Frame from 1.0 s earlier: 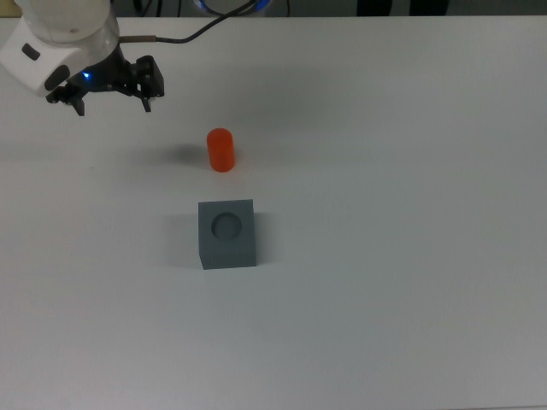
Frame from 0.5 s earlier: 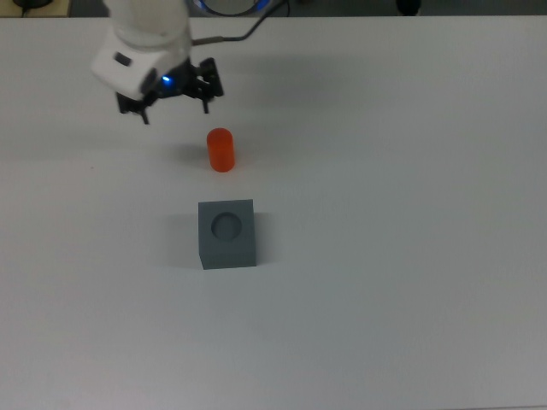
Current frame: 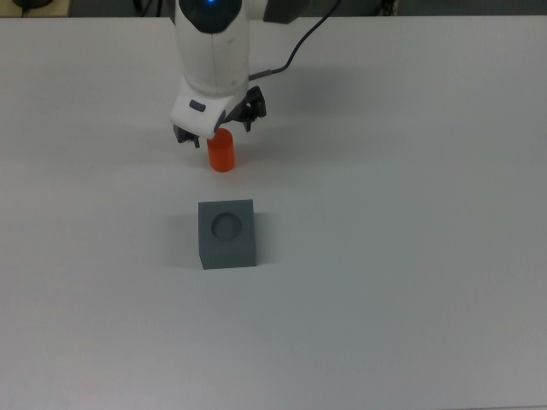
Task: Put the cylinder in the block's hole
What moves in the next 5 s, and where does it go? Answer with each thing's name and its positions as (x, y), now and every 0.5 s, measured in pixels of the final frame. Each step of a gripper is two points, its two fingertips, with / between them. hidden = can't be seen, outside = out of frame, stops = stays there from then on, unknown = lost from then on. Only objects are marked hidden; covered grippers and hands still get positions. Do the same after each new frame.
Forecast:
orange cylinder: (220, 150) (220, 152) (221, 166) (216, 198) (222, 212) (225, 213) (226, 217) stops
gripper: (203, 143)/(249, 128) (210, 149)/(235, 141) (205, 158)/(235, 151) (202, 191)/(233, 187) (209, 204)/(239, 200) (212, 205)/(242, 200) (187, 198)/(244, 191) (117, 172)/(177, 172) (131, 148)/(190, 147) (143, 143)/(202, 140) (155, 143)/(213, 138)

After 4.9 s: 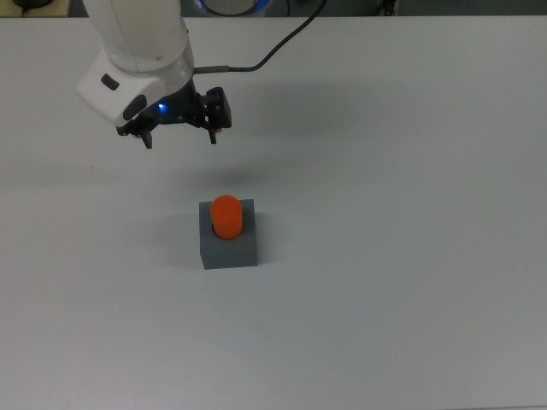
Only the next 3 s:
gripper: (155, 143)/(214, 138) (153, 143)/(212, 138) (149, 141)/(208, 137) (148, 141)/(207, 137) (143, 140)/(202, 137) stops

